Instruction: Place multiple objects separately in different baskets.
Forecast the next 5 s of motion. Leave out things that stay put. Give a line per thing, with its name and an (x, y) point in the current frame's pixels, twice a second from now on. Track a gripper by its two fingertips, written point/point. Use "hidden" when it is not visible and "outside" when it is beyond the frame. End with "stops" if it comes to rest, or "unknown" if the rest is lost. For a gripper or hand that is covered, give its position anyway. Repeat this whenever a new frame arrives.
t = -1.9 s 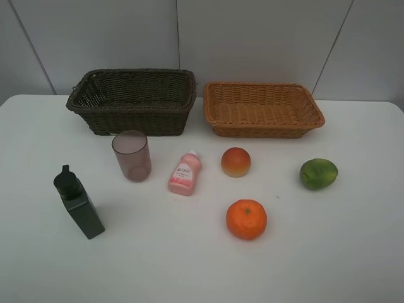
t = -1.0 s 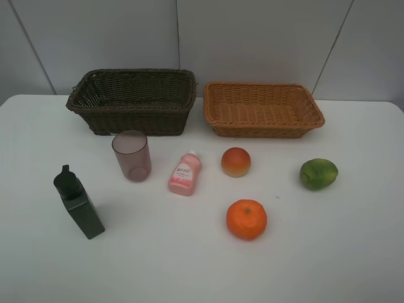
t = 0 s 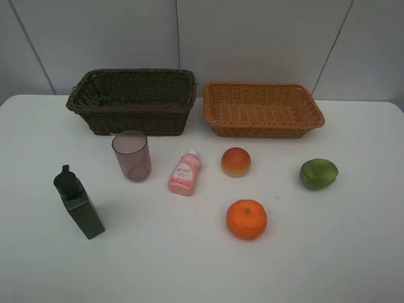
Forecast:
red-yellow peach: (236, 162) (236, 162) (236, 162) (236, 162) (236, 162) (236, 162) (236, 162) (237, 163) (242, 159) (253, 149) (260, 127)
right gripper: outside (341, 136)/(401, 134) (315, 139)/(372, 137) (268, 143)/(320, 142) (221, 148)/(267, 147) (214, 155)/(258, 154) (218, 165)/(257, 164) (222, 169)/(253, 168) (227, 167)/(257, 164) (237, 158)/(269, 153) (243, 137)/(276, 130)

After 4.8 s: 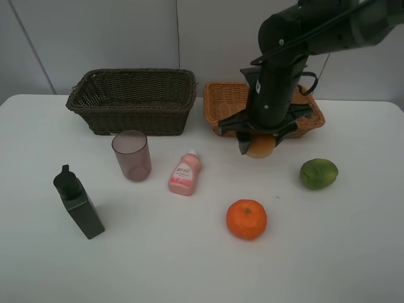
red-yellow peach: (260, 143) (260, 104) (258, 92) (251, 94) (244, 97) (232, 98) stops
right gripper: (243, 153)/(276, 146) (243, 113)/(276, 106) (243, 98)/(272, 93) (234, 105)/(266, 99) (225, 111)/(260, 106) (242, 123)/(280, 113) (247, 193)/(266, 179) (255, 234)/(260, 202) (253, 241)/(256, 206) (251, 244)/(253, 209) (249, 241)/(251, 210)

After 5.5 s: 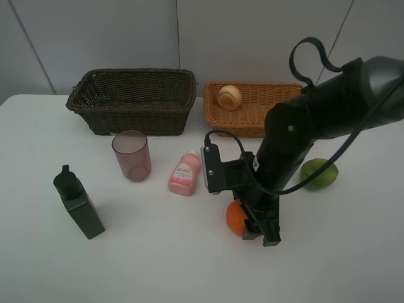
orange: (246, 218) (238, 199) (226, 144) (255, 94) (260, 86) (256, 101) (258, 106) (256, 106) stops
right gripper: (248, 238)/(251, 210) (237, 220)/(244, 191) (211, 157)/(237, 144) (238, 100)/(272, 91) (245, 88)/(277, 85) (242, 101)/(272, 101) (246, 106)/(275, 105) (264, 123)/(299, 121) (282, 139)/(323, 137) (296, 157)/(340, 154) (297, 175)/(340, 172)

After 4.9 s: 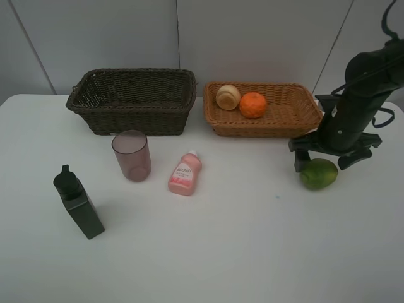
green mango: (319, 174) (316, 174) (318, 174) (312, 158) (303, 131) (294, 104) (284, 99) (282, 104) (279, 114) stops
right gripper: (298, 172)/(342, 169) (294, 183)/(336, 180) (295, 184)/(335, 182) (290, 167)/(329, 165) (282, 139)/(320, 137) (273, 111)/(310, 109) (266, 106)/(300, 104) (264, 107)/(300, 105) (270, 103)/(311, 100) (292, 120)/(337, 122) outside

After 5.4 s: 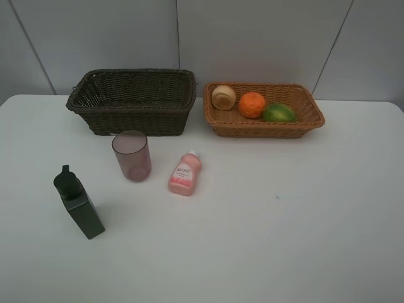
left gripper: outside outside outside outside outside outside outside outside outside (54, 141)/(1, 153) (68, 153)/(5, 168)

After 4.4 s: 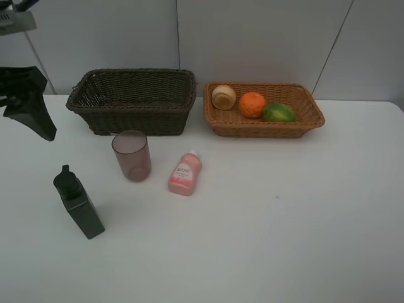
dark green bottle: (80, 204) (80, 204) (80, 204) (80, 204) (80, 204) (80, 204) (81, 203) (80, 199) (75, 162) (68, 93) (85, 74)
left gripper: (52, 140)/(0, 151) (66, 152)/(5, 166) (79, 167)/(18, 184) (90, 177)/(34, 196) (104, 187)/(52, 205) (102, 193)/(59, 208) (95, 195)/(67, 205) (94, 191)/(66, 201) (90, 154)/(59, 163) (81, 82)/(50, 89) (97, 64)/(70, 68)

